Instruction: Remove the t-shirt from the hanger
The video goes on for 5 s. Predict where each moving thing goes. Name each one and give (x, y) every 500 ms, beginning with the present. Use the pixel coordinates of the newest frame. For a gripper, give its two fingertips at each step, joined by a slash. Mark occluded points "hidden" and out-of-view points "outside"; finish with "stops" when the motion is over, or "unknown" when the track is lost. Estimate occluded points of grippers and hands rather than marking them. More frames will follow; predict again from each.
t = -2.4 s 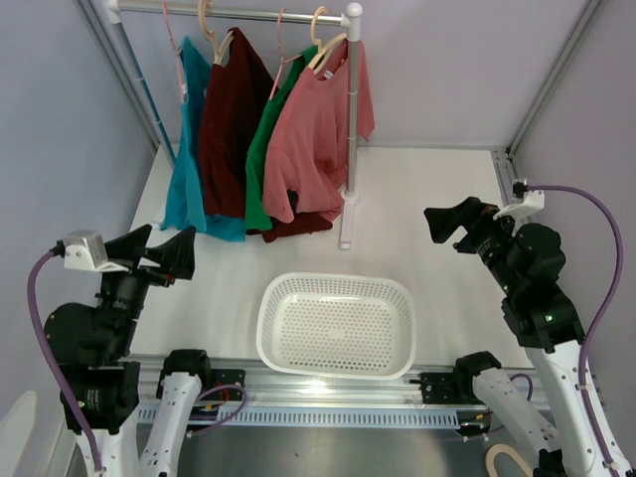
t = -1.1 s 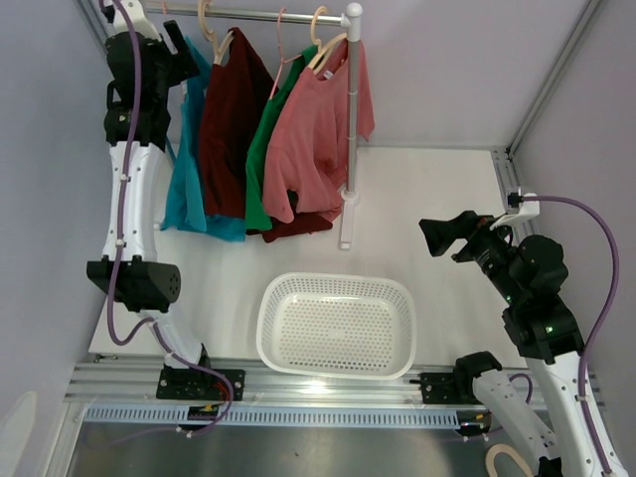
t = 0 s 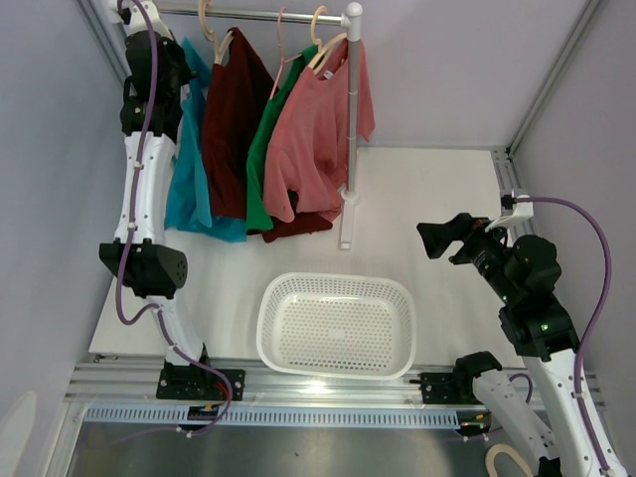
teal t-shirt: (197, 164) (193, 181) (201, 223) (209, 252) (209, 255) (210, 255) (219, 258) (214, 245) (230, 228) (314, 247) (386, 270)
pink wire hanger: (179, 60) (144, 87) (143, 152) (155, 194) (156, 195) (155, 194) (165, 194) (160, 227) (114, 268) (127, 221) (139, 174)
robot's left gripper: (177, 58)/(177, 58) (143, 59)/(143, 59) (134, 143)/(134, 143) (135, 174)/(135, 174) (137, 176)/(137, 176) (136, 175)/(136, 175) (142, 159)/(142, 159) (147, 193)/(147, 193) (102, 225)/(102, 225) (120, 161)/(120, 161) (112, 136)/(112, 136)
robot's right gripper: (419, 224)/(451, 223) (401, 221)/(430, 217) (293, 263)/(314, 231) (224, 283)/(239, 247) (206, 301)/(219, 261) (210, 276)/(210, 276) (251, 314)/(251, 314) (216, 260)/(216, 260) (190, 178)/(190, 178) (294, 46)/(294, 46) (317, 150)/(317, 150)

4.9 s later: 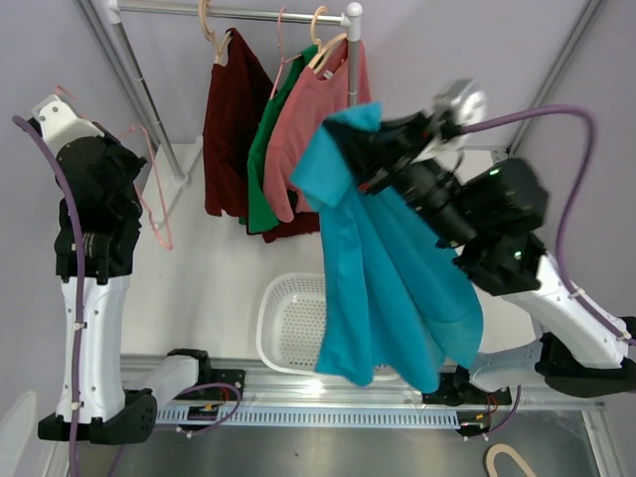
teal t-shirt: (388, 263) (379, 314) (371, 325) stops
pink wire hanger: (139, 179) (133, 152) (143, 124) (143, 84) (149, 67) (154, 64) (155, 72) (149, 75) (151, 78) (155, 81) (156, 83)
robot's left gripper: (113, 140)/(113, 140) (111, 115)/(111, 115) (130, 88)/(130, 88) (129, 56)/(129, 56) (139, 20)/(139, 20) (143, 41)/(147, 41) (123, 25)/(134, 24) (190, 33)/(200, 33) (217, 45)/(225, 45) (224, 39)/(224, 39) (219, 29)/(219, 29)
robot's right gripper: (328, 117)/(328, 117) (328, 270)/(328, 270) (325, 330)/(354, 312) (337, 283)/(370, 267) (339, 279)/(371, 262) (336, 278)/(368, 261) (336, 284)/(366, 267) (337, 286)/(367, 268) (339, 287)/(369, 269) stops

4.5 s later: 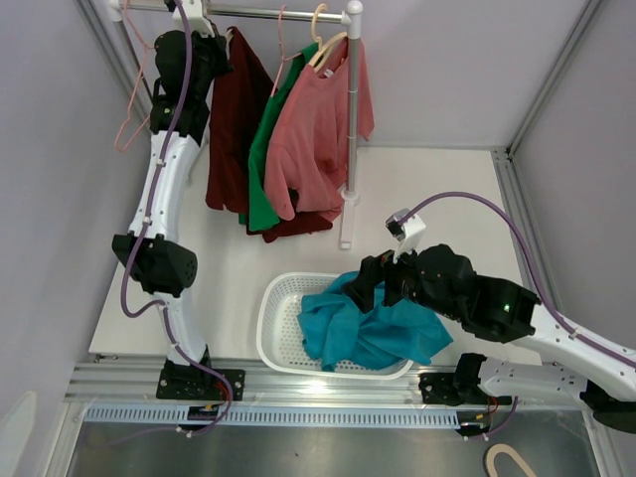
beige plastic hanger: (222, 65) (215, 66) (212, 66) (209, 67) stops
robot's left gripper: (224, 39)/(224, 39) (219, 29)/(219, 29) (219, 30)/(219, 30) (214, 29)/(228, 31) (210, 25)/(228, 27) (201, 33)/(221, 34) (216, 36)/(216, 36) (224, 40)/(224, 40) (189, 35)/(205, 34) (170, 39)/(211, 32) (189, 43)/(217, 39)
robot's right gripper: (343, 285)/(373, 268) (342, 286)/(372, 269) (342, 288)/(372, 271) (340, 291)/(369, 274) (342, 293)/(370, 276) (343, 293)/(371, 276) (343, 293)/(371, 276) (343, 294)/(371, 277) (342, 296)/(370, 279) stops

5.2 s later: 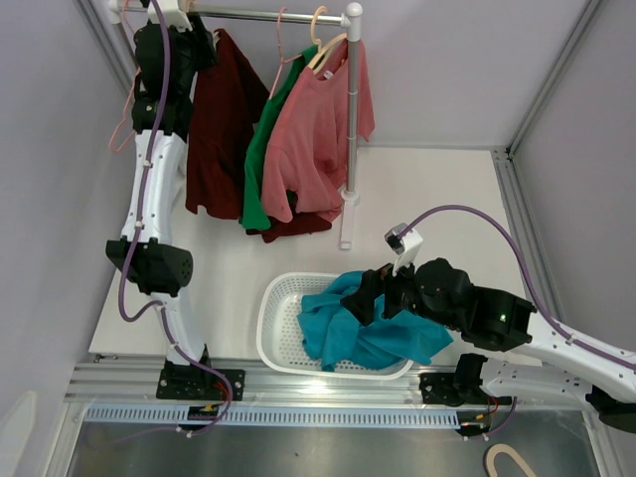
maroon t-shirt: (232, 144) (231, 144) (227, 141) (218, 146) (225, 193) (214, 237) (208, 246) (228, 248) (245, 249) (245, 243) (242, 192)
beige plastic hanger: (206, 67) (206, 67) (204, 65) (195, 68) (199, 118) (156, 162) (170, 171) (188, 164) (191, 175) (154, 248) (166, 257)
robot's left gripper: (190, 37)/(209, 35) (202, 35)/(206, 34) (210, 35)/(210, 35) (182, 16)/(182, 16) (196, 75)/(196, 75) (138, 122)/(138, 122) (148, 132)/(148, 132) (171, 121)/(171, 121) (178, 106)/(178, 106) (148, 176)/(148, 176) (162, 211)/(162, 211)
robot's right gripper: (342, 299)/(370, 282) (342, 299)/(370, 282) (340, 299)/(369, 282) (337, 294)/(366, 275) (298, 287)/(324, 258) (220, 282)/(242, 245) (184, 267)/(184, 267) (241, 289)/(241, 289) (269, 297)/(269, 297) (236, 200)/(236, 200) (218, 125)/(218, 125)

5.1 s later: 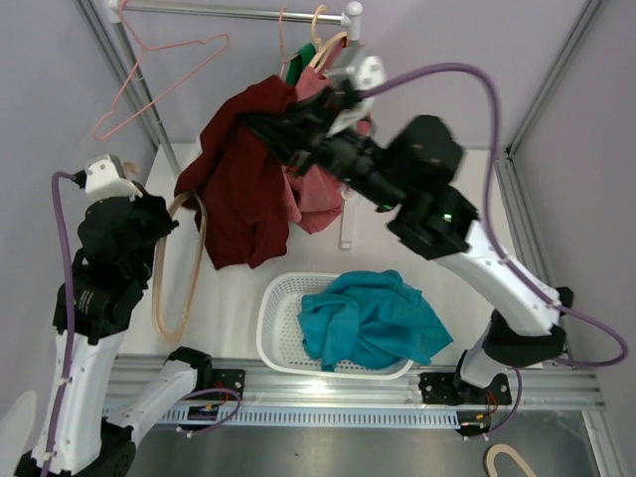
maroon t-shirt: (241, 174) (307, 244) (318, 323) (318, 332) stops
green t-shirt: (278, 147) (273, 159) (273, 163) (273, 163) (273, 163) (273, 163) (273, 163) (273, 163) (273, 163) (269, 159) (256, 151)
beige plastic hanger: (174, 253) (179, 183) (183, 136) (195, 109) (204, 87) (205, 77) (204, 80) (203, 79) (201, 77) stops
robot's left gripper: (161, 197)/(161, 197) (148, 114)/(148, 114) (170, 69)/(170, 69) (196, 55)/(196, 55) (201, 28)/(201, 28) (205, 30)/(209, 29) (186, 26)/(202, 25) (201, 20)/(221, 28) (265, 61)/(284, 70) (275, 55)/(293, 64) (285, 61)/(285, 61)
robot's right gripper: (244, 109)/(244, 109) (302, 154)/(302, 154) (322, 309)/(322, 309) (327, 337)/(327, 337) (317, 299)/(340, 288) (337, 293)/(362, 281) (337, 292)/(362, 281) (332, 296)/(357, 284) stops

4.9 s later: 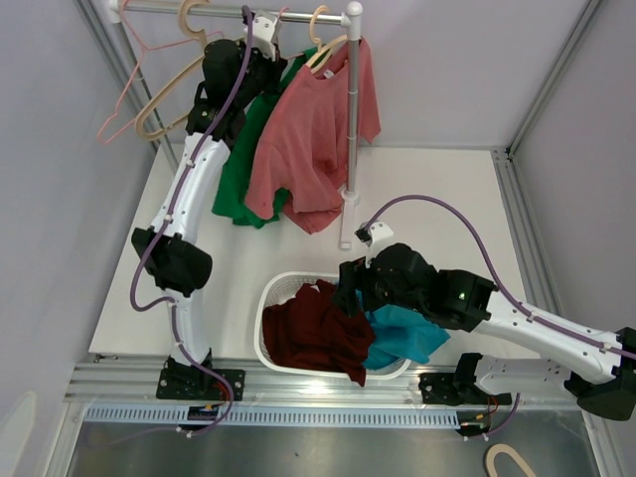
green t-shirt: (258, 151) (243, 166) (233, 194) (238, 226) (243, 257) (252, 265) (254, 255) (245, 252) (249, 206) (290, 216) (359, 290)
pink wire hanger: (278, 72) (249, 95) (225, 127) (230, 151) (234, 174) (240, 169) (230, 171) (192, 233) (178, 233) (215, 179) (218, 119)
robot's left gripper: (286, 62)/(286, 62) (246, 37)/(246, 37) (213, 105)/(213, 105) (211, 139)/(211, 139) (212, 136)/(212, 136) (231, 107)/(231, 107) (214, 106)/(214, 106) (194, 211)/(194, 211) (161, 205)/(161, 205) (224, 160)/(224, 160) (208, 84)/(208, 84)
robot's right gripper: (333, 298)/(358, 286) (329, 299)/(353, 287) (285, 319)/(306, 284) (230, 313)/(248, 280) (247, 299)/(247, 299) (301, 327)/(301, 327) (287, 282)/(287, 282) (246, 186)/(246, 186) (233, 131)/(233, 131) (328, 77)/(328, 77) (328, 183)/(328, 183)

